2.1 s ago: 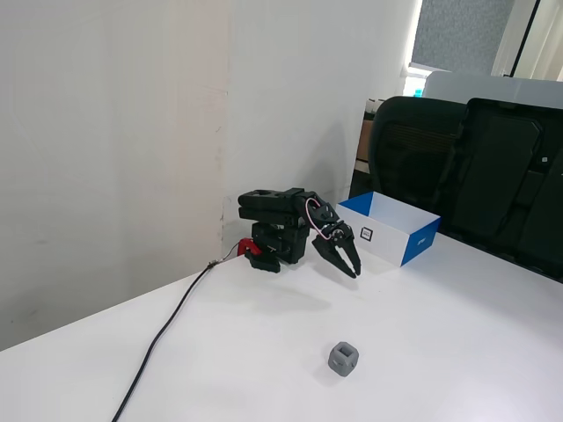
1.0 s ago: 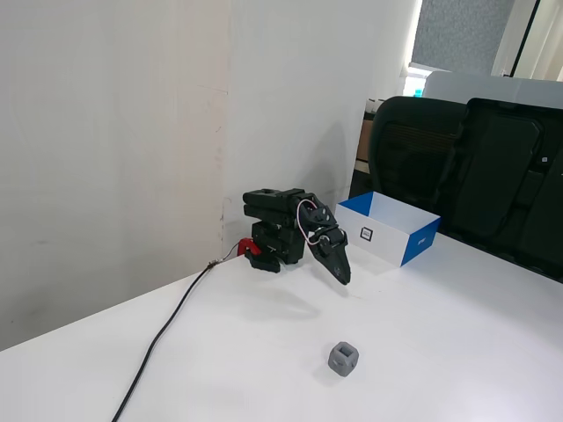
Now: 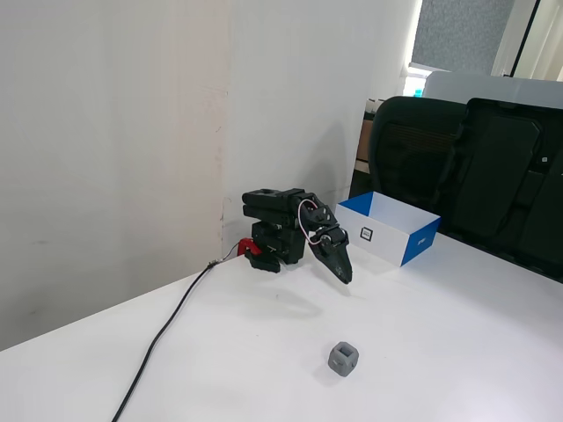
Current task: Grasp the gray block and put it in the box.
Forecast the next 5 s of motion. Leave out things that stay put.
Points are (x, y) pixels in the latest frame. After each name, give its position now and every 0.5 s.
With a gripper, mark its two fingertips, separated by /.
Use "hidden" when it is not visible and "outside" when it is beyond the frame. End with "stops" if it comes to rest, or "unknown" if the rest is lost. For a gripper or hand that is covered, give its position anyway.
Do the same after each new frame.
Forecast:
black gripper: (347, 283)/(350, 280) (339, 283)/(342, 281) (334, 286)/(338, 285) (334, 293)/(339, 294) (333, 300)/(339, 302) (336, 307)/(350, 316) (334, 316)/(349, 328) (330, 317)/(347, 332) (324, 329)/(340, 348) (334, 333)/(355, 354) (338, 338)/(360, 360)

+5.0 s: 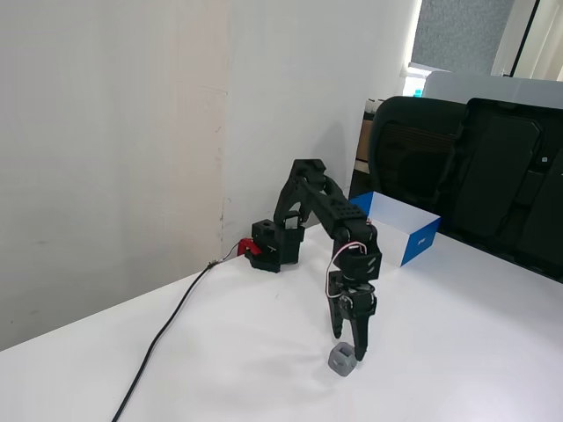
gray block: (343, 359) (340, 356) (336, 351) (343, 330) (352, 305) (361, 279) (383, 252) (392, 220) (384, 194) (378, 192) (379, 202)
black gripper: (338, 338)/(360, 360) (331, 345)/(349, 367) (329, 343)/(345, 362) (336, 324)/(352, 338) (344, 301)/(362, 310) (352, 278)/(372, 282) (374, 253)/(394, 251) (383, 224)/(402, 217) (378, 200)/(390, 191) (375, 199)/(380, 189) (380, 212)/(383, 201)

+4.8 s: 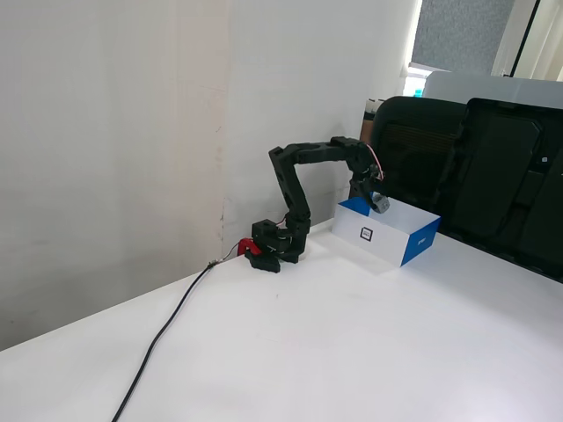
black gripper: (377, 211)/(381, 199) (383, 213)/(387, 204) (389, 215)/(393, 210) (383, 232)/(387, 228) (369, 258)/(374, 255) (356, 283)/(361, 280) (349, 288)/(354, 285) (353, 280)/(358, 276) stops

